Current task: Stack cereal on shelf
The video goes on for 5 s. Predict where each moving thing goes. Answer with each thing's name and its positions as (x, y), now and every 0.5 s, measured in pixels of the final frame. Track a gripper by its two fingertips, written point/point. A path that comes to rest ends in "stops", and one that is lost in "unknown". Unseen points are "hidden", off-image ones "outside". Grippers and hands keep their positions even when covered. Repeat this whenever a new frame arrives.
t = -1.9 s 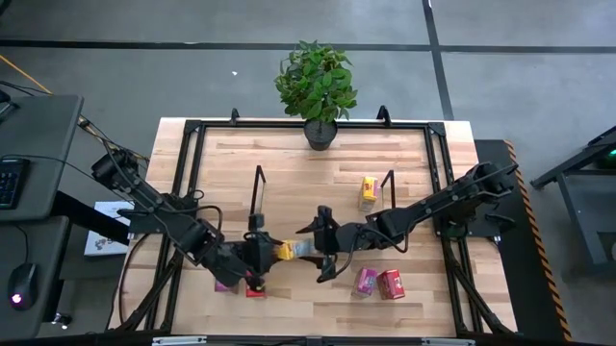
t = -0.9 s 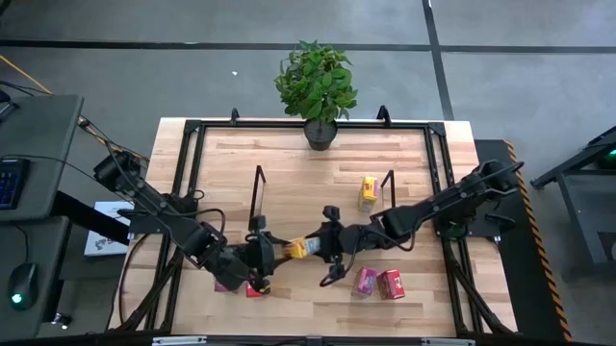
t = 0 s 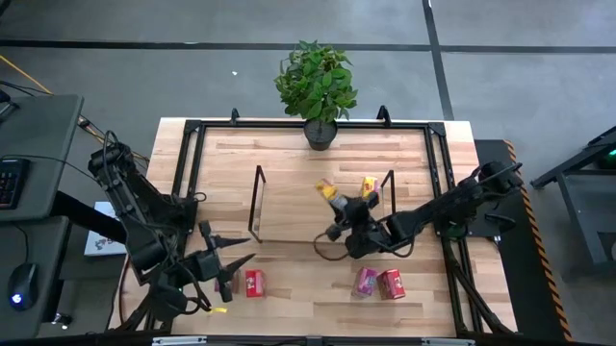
yellow cereal box: (332, 195) (328, 204) (323, 215) (329, 218) (335, 206) (337, 199) (340, 205) (342, 210) stops
robot's right gripper: (330, 201)/(337, 195) (327, 202)/(335, 197) (326, 229)/(333, 222) (325, 222)/(333, 216) (333, 209)/(341, 205) (333, 207)/(343, 203) (333, 210)/(343, 206) (333, 213)/(344, 208) (336, 221)/(353, 212) (342, 230)/(358, 219) (335, 242)/(349, 226)

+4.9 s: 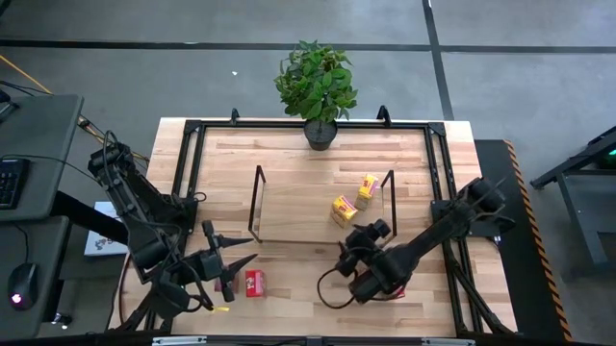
robot's right gripper: (339, 240)/(353, 226) (317, 231)/(330, 212) (337, 185)/(338, 184) (343, 194)/(343, 194) (336, 202)/(337, 202) (312, 209)/(312, 209) (316, 217)/(316, 217) (328, 208)/(328, 208) (333, 203)/(333, 203) (337, 202)/(337, 202) (370, 179)/(370, 179)

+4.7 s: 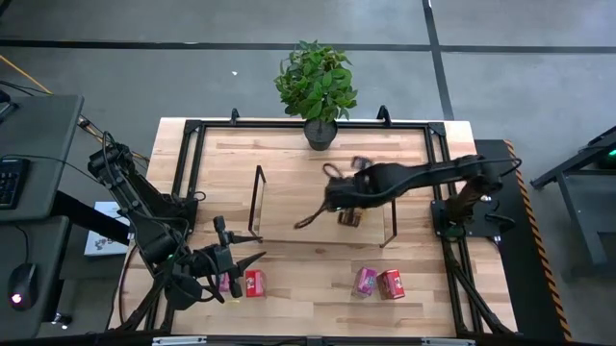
robot's right gripper: (345, 189)/(345, 189) (371, 179)/(371, 179) (376, 176)/(376, 176) (385, 190)/(385, 190) (392, 183)/(392, 183) (390, 178)/(390, 178) (390, 176)/(390, 176) (384, 170)/(384, 170) (373, 172)/(373, 172) (364, 173)/(364, 173) (375, 164)/(375, 164)

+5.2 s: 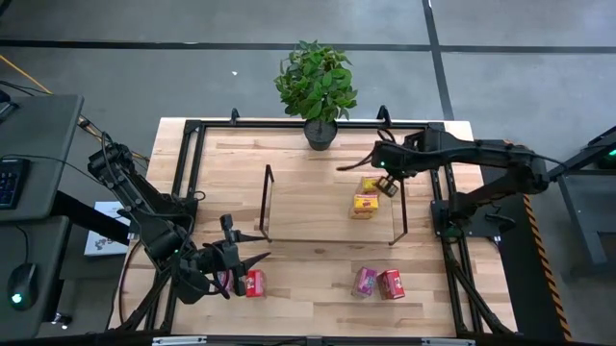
robot's left gripper: (268, 238)/(271, 252) (268, 238)/(271, 252) (268, 238)/(271, 252) (268, 238)/(271, 252) (268, 238)/(271, 251) (268, 238)/(271, 251) (268, 238)/(271, 252) (268, 239)/(271, 252) (267, 243)/(269, 257) (246, 244)/(249, 257) (263, 224)/(267, 236)
robot's right gripper: (392, 169)/(392, 169) (390, 173)/(390, 173) (392, 179)/(392, 179) (389, 178)/(389, 178) (387, 179)/(387, 179) (381, 180)/(381, 180) (388, 181)/(388, 181) (384, 184)/(384, 184) (353, 211)/(353, 211) (349, 226)/(349, 226) (335, 239)/(335, 239)

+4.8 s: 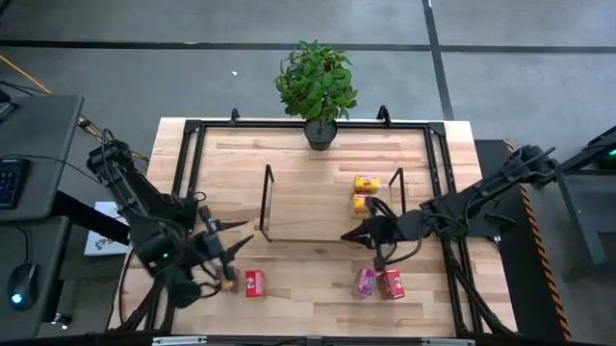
red cereal box: (391, 284) (391, 284) (391, 284) (391, 284) (391, 284) (391, 284) (391, 284) hidden hidden (346, 254) hidden
robot's left gripper: (249, 222)/(254, 233) (276, 269)/(273, 283) (269, 281)/(264, 296) (274, 259)/(272, 275) (275, 255)/(274, 271) stops
robot's right gripper: (341, 237)/(341, 237) (330, 229)/(330, 229) (329, 221)/(330, 209) (353, 256)/(358, 240) (386, 278)/(400, 268) (388, 281)/(404, 273) (389, 285)/(404, 278) (389, 286)/(399, 281) (399, 300)/(405, 293) (340, 247)/(344, 236) (335, 190)/(336, 181)

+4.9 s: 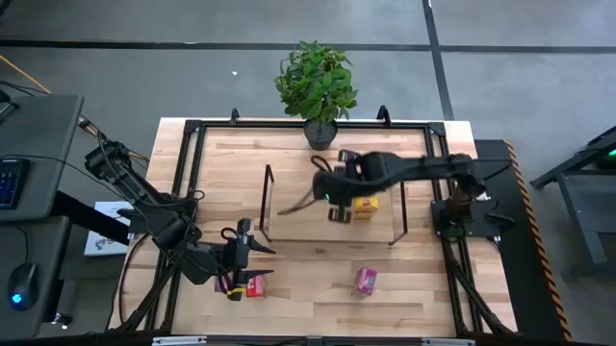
robot's left gripper: (276, 254)/(274, 270) (276, 254)/(274, 270) (276, 254)/(274, 270) (275, 253)/(274, 270) (275, 253)/(274, 270) (275, 253)/(274, 270) (275, 253)/(273, 270) (276, 254)/(274, 271) (276, 254)/(275, 270) (275, 266)/(271, 283) (251, 303)/(239, 316)
robot's right gripper: (333, 194)/(334, 185) (332, 190)/(332, 182) (332, 193)/(331, 185) (333, 194)/(334, 184) (333, 197)/(333, 182) (333, 197)/(334, 182) (329, 186)/(332, 171) (340, 205)/(342, 187) (380, 231)/(386, 213) (371, 236)/(379, 219) (354, 238)/(360, 222)

